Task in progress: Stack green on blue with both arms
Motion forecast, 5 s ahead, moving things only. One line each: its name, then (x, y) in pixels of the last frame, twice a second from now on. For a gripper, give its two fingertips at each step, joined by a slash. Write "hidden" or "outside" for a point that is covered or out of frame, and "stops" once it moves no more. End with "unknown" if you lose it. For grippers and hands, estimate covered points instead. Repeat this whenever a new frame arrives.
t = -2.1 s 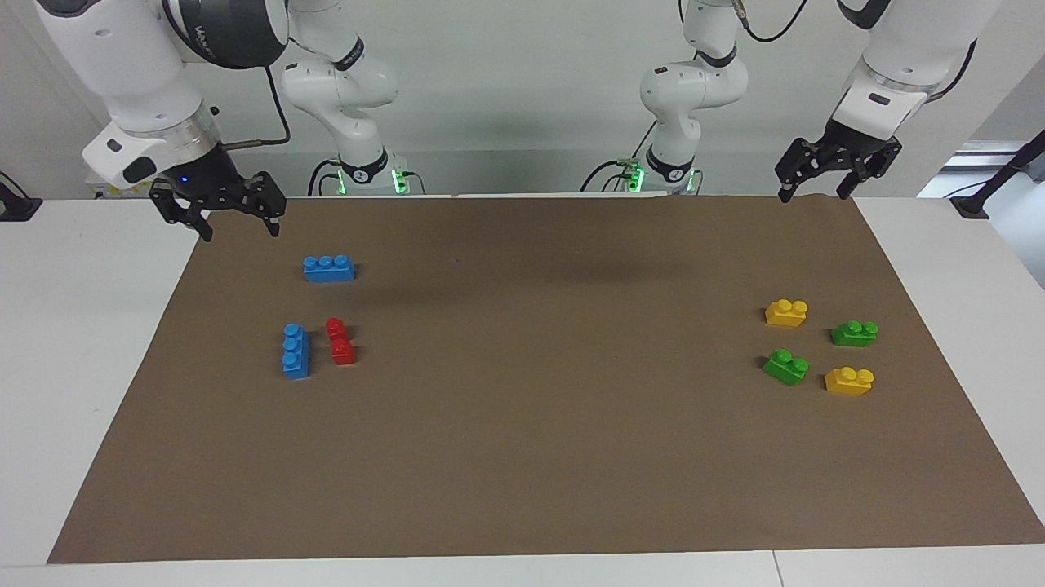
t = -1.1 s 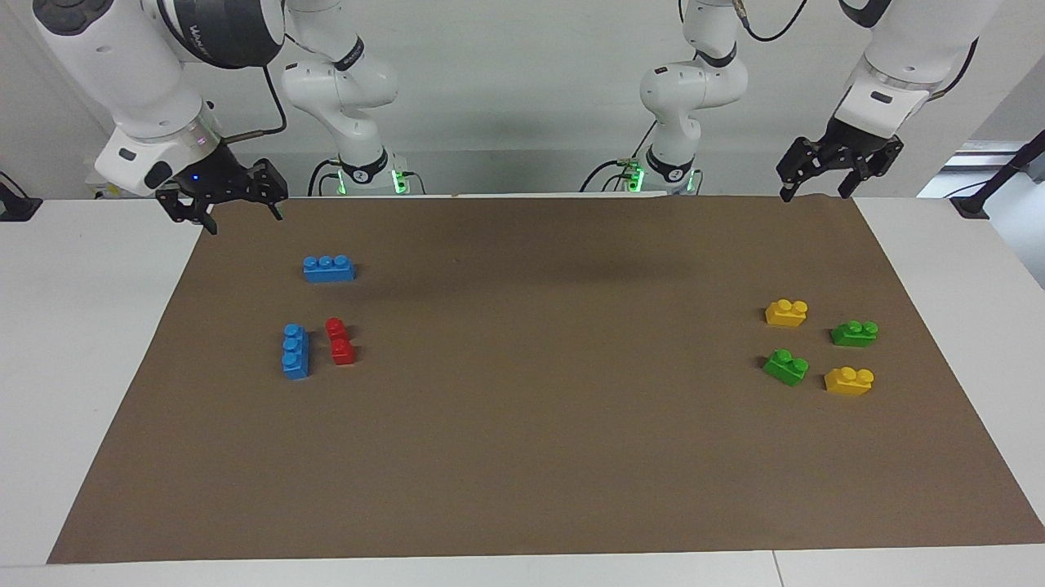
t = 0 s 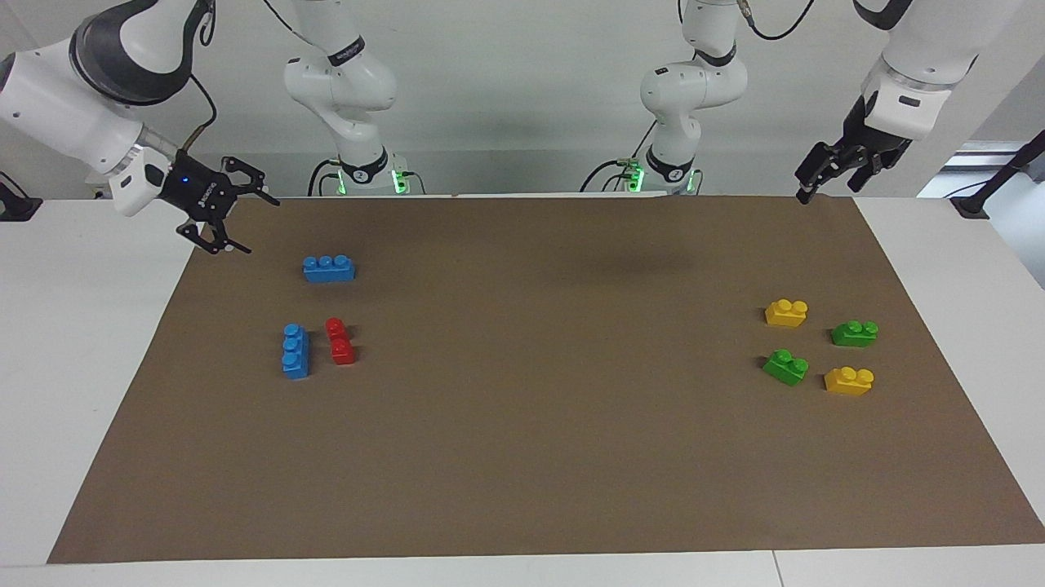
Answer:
long blue brick: (328, 267) (328, 267) (328, 267) (328, 267) (329, 267) (331, 265) (337, 264) (376, 266) (439, 278) (509, 298) (549, 312)
robot's left gripper: (806, 199)/(854, 187) (809, 226)/(838, 204) (811, 259)/(827, 231) (811, 306)/(822, 274) (808, 331)/(815, 298) (811, 351)/(814, 316) (811, 373)/(813, 337) (808, 383)/(810, 347) (800, 388)/(801, 352) (796, 387)/(796, 355) (794, 383)/(794, 370)
robot's right gripper: (250, 251)/(277, 207) (289, 272)/(303, 233) (303, 273)/(314, 238) (315, 281)/(323, 247) (319, 281)/(326, 248) (327, 275)/(331, 258) (334, 275)/(337, 262) (367, 274)/(369, 260) (443, 293)/(447, 278) (504, 307)/(509, 293) (546, 322)/(552, 307)

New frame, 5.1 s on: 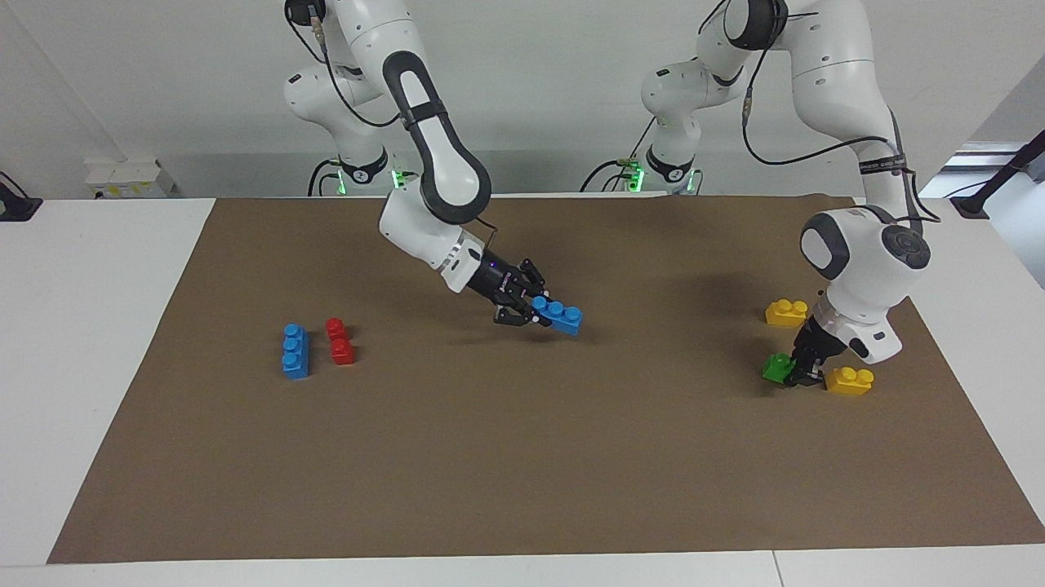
long blue brick: (557, 315) (552, 331) (553, 333) (552, 335) (548, 337) stops
green brick: (781, 369) (736, 343) (663, 326) (602, 312) (570, 306) (564, 313) (560, 318) (555, 323) stops
robot's left gripper: (792, 384)/(792, 371) (750, 359)/(750, 345) (666, 342)/(666, 328) (610, 327)/(611, 313) (581, 321)/(583, 308) (575, 326)/(576, 313) (568, 338)/(569, 325) (565, 339)/(566, 326) (561, 343)/(563, 331) (561, 344)/(564, 331) (568, 357)/(572, 322)
robot's right gripper: (551, 324)/(557, 310) (547, 339)/(552, 326) (548, 341)/(552, 328) (551, 342)/(555, 329) (541, 347)/(545, 334) (541, 347)/(545, 334) (541, 347)/(545, 334) (542, 346)/(546, 334) (542, 346)/(546, 333) (541, 348)/(547, 331) (534, 353)/(545, 319)

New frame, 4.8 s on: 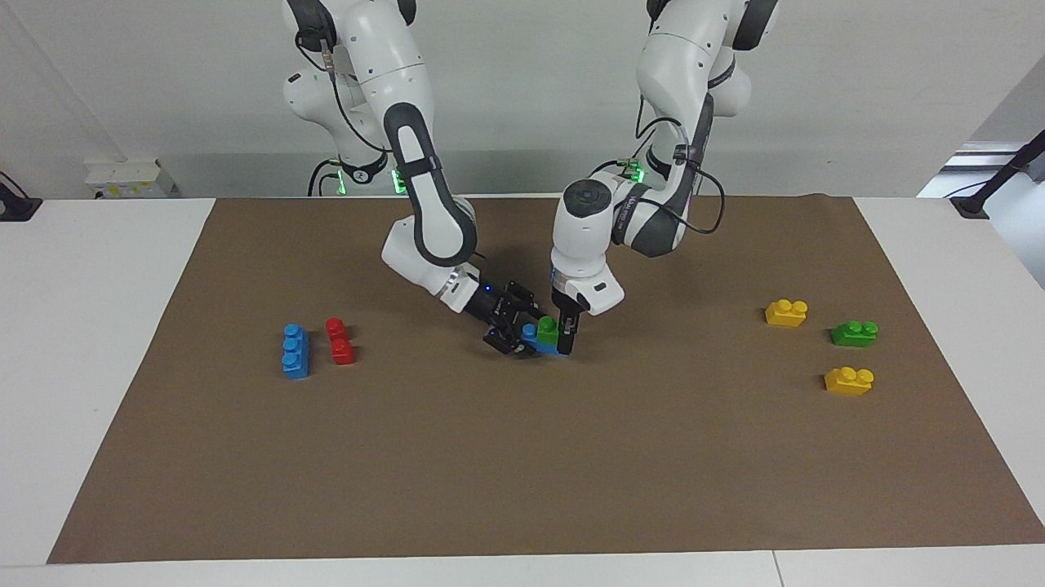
robot's left gripper: (565, 354)/(568, 326) (579, 356)/(581, 321) (597, 347)/(597, 311) (620, 345)/(618, 307) (641, 340)/(640, 301) (676, 328)/(677, 289) (712, 320)/(720, 281) (754, 303)/(768, 267) (785, 289)/(806, 258) (797, 270)/(834, 250) (799, 248)/(848, 240)
robot's right gripper: (537, 352)/(546, 322) (534, 352)/(546, 318) (538, 345)/(551, 310) (540, 330)/(557, 295) (522, 334)/(536, 300) (497, 346)/(507, 311) (419, 354)/(428, 314) (352, 333)/(369, 289) (304, 284)/(342, 245) (282, 261)/(330, 234) (263, 220)/(317, 206)

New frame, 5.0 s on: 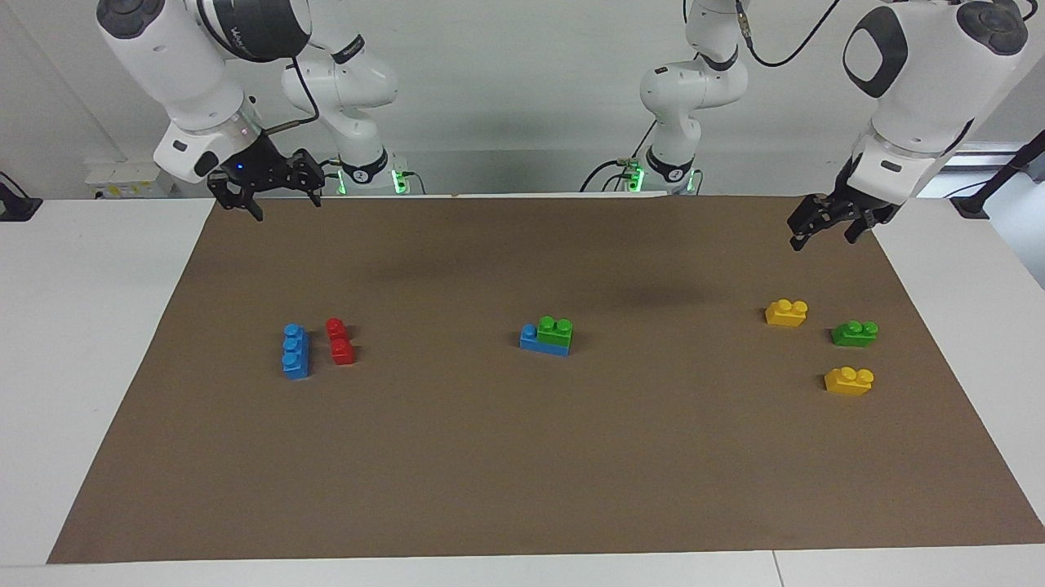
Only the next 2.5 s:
robot's left gripper: (800, 246)/(850, 238) (806, 231)/(858, 224) (806, 229)/(859, 222) (811, 215)/(865, 208) stops
robot's right gripper: (262, 217)/(316, 204) (263, 212)/(317, 206) (253, 228)/(311, 224) (249, 219)/(307, 218) (242, 221)/(302, 220) (232, 221)/(291, 220)

